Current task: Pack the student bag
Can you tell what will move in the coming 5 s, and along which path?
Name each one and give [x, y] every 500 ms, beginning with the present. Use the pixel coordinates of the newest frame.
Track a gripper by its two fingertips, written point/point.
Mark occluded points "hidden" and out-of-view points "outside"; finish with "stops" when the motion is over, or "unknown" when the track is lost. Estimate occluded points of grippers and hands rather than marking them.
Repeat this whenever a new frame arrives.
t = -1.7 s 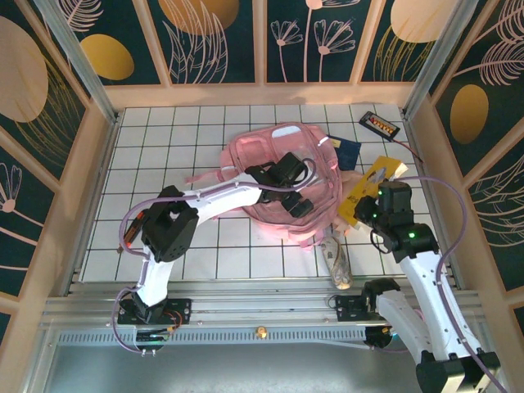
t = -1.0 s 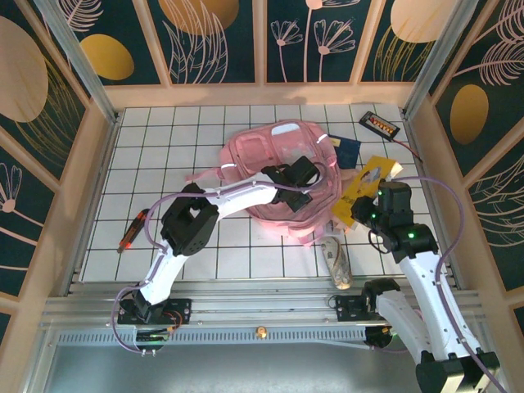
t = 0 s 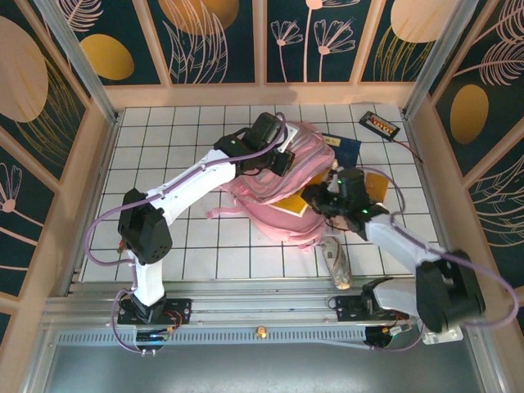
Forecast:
pink backpack: [281, 180] [271, 175] [260, 170] [251, 163] [248, 152] [250, 149] [248, 150] [241, 157] [240, 159] [243, 159] [246, 158]
yellow book: [304, 183] [286, 178] [269, 173] [255, 169] hidden hidden hidden hidden [245, 161] stops
dark blue notebook: [337, 151] [335, 150] [334, 149] [332, 149] [331, 149] [325, 150] [322, 150] [327, 146] [332, 154] [327, 170] [328, 170]
robot's left gripper: [287, 159]/[288, 159] [273, 154]/[273, 154] [266, 161]/[266, 161] [266, 152]/[266, 153] [270, 146]/[270, 146] [276, 151]/[276, 151] [274, 154]/[274, 154] [253, 150]/[253, 150] [253, 145]/[253, 146] [251, 141]/[251, 141] [263, 153]/[263, 153]
robot's right gripper: [300, 194]/[302, 196] [287, 176]/[304, 189] [343, 156]/[363, 172] [352, 156]/[369, 170] [347, 142]/[362, 152] [342, 150]/[347, 154] [342, 155]/[342, 155] [349, 139]/[349, 139] [337, 131]/[337, 131] [322, 122]/[334, 131] [339, 152]/[358, 164]

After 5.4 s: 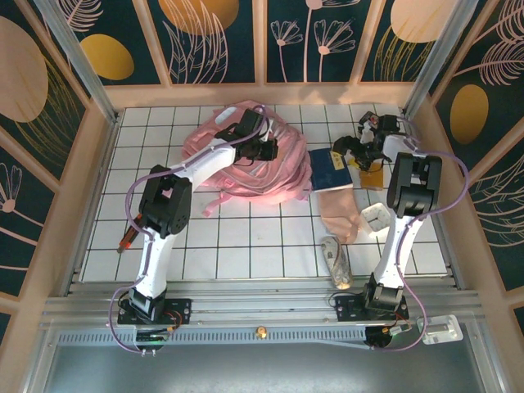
pink backpack: [251, 156] [251, 156] [257, 167] [259, 169] [260, 170] [258, 170] [256, 170] [255, 170] [252, 164] [249, 162] [246, 163]
dark blue notebook: [328, 170] [326, 173] [326, 153] [281, 166] hidden hidden hidden hidden hidden hidden hidden
robot's left gripper: [274, 153]/[274, 153] [274, 154]/[274, 154] [262, 140]/[263, 140] [266, 145]/[266, 145] [265, 147]/[266, 147] [238, 155]/[264, 155] [192, 190]/[214, 178] [201, 189]/[213, 178] [209, 185]/[209, 185] [206, 194]/[206, 194] [214, 190]/[214, 190]
robot's right gripper: [332, 152]/[346, 163] [333, 164]/[334, 165] [335, 143]/[336, 144] [281, 163]/[283, 165] [292, 159]/[306, 172] [304, 177]/[324, 189] [286, 194]/[306, 204] [285, 196]/[303, 205] [292, 192]/[299, 196] [292, 152]/[304, 157] [256, 196]/[275, 193]

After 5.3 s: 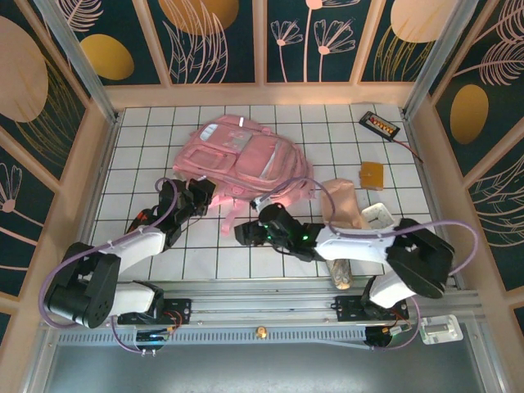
robot's left gripper: [215, 184]/[215, 184] [215, 184]/[215, 184] [215, 184]/[215, 184] [216, 185]/[216, 185] [209, 187]/[209, 187] [205, 190]/[205, 190] [192, 180]/[202, 160] [193, 205]/[203, 185] [210, 218]/[219, 197] [223, 217]/[228, 205] [226, 210]/[226, 210]
robot's right gripper: [238, 228]/[254, 222] [220, 214]/[235, 209] [230, 201]/[233, 200] [250, 204]/[250, 204] [278, 199]/[279, 199] [280, 205]/[281, 205] [244, 225]/[244, 225] [233, 225]/[234, 225] [234, 224]/[234, 224] [234, 224]/[234, 224] [241, 224]/[241, 224]

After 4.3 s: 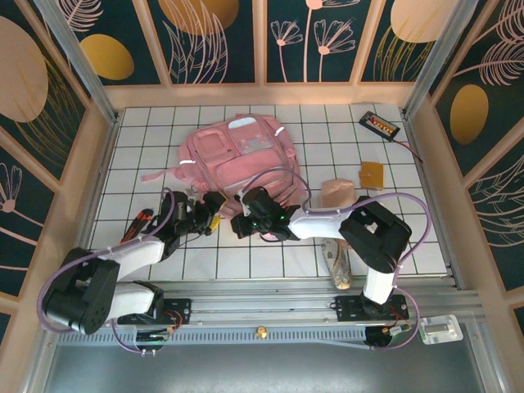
pink backpack: [242, 167] [242, 168] [241, 169] [239, 169] [251, 170] [266, 171] [269, 171] [270, 171] [273, 170] [269, 171] [264, 172]
robot's left gripper: [219, 217]/[226, 200] [226, 210]/[226, 210] [227, 209]/[227, 209] [222, 210]/[222, 210] [197, 186]/[210, 167] [197, 215]/[208, 196] [214, 206]/[222, 191] [221, 201]/[221, 201] [229, 202]/[229, 202] [221, 199]/[221, 199] [211, 199]/[211, 199]
robot's right gripper: [234, 224]/[234, 224] [235, 224]/[235, 224] [263, 217]/[263, 217] [282, 208]/[282, 208] [241, 222]/[241, 222] [228, 223]/[228, 223] [229, 222]/[229, 222] [230, 223]/[230, 223] [251, 218]/[251, 218] [286, 213]/[286, 213] [304, 207]/[304, 207]

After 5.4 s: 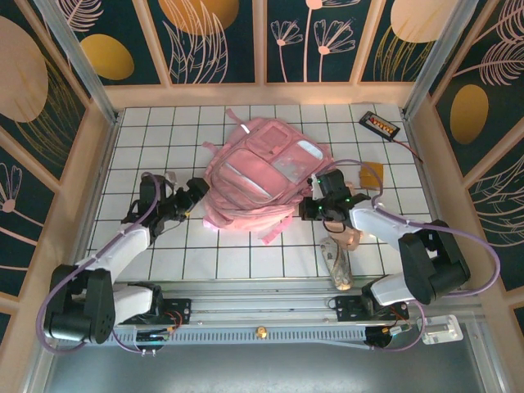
robot's left gripper: [194, 203]/[208, 186] [214, 188]/[231, 174] [232, 198]/[248, 184] [240, 196]/[251, 184] [247, 192]/[247, 192] [247, 180]/[247, 180] [241, 172]/[241, 172] [241, 169]/[241, 169] stops
robot's right gripper: [300, 211]/[301, 211] [298, 212]/[299, 212] [297, 213]/[297, 213] [291, 218]/[291, 218] [288, 209]/[308, 209] [299, 193]/[317, 192] [295, 189]/[310, 187] [291, 194]/[303, 189] [293, 189]/[298, 187] [298, 186]/[298, 186] [300, 186]/[300, 186]

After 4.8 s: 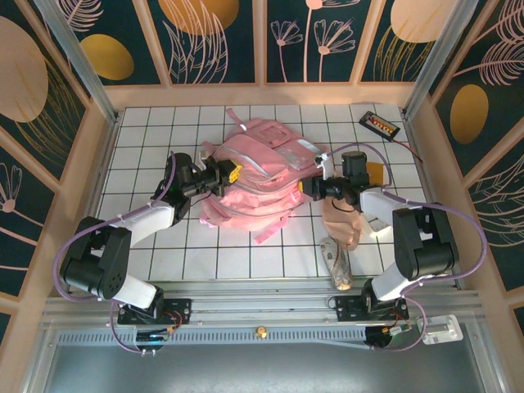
pink backpack: [263, 175] [263, 175] [263, 175] [262, 175] [261, 175] [265, 174] [269, 173] [273, 173] stops
robot's left gripper: [241, 167]/[241, 167] [241, 167]/[241, 167] [241, 167]/[241, 167] [241, 167]/[241, 167] [241, 167]/[241, 167] [247, 168]/[247, 168] [228, 173]/[234, 161] [222, 162]/[244, 169] [227, 158]/[241, 185] [239, 161]/[244, 182] [248, 157]/[251, 176]
robot's right gripper: [299, 185]/[299, 185] [298, 188]/[300, 187] [298, 190]/[300, 189] [303, 190]/[303, 190] [282, 203]/[283, 203] [258, 211]/[258, 211] [269, 207]/[270, 207] [285, 206]/[285, 206] stops

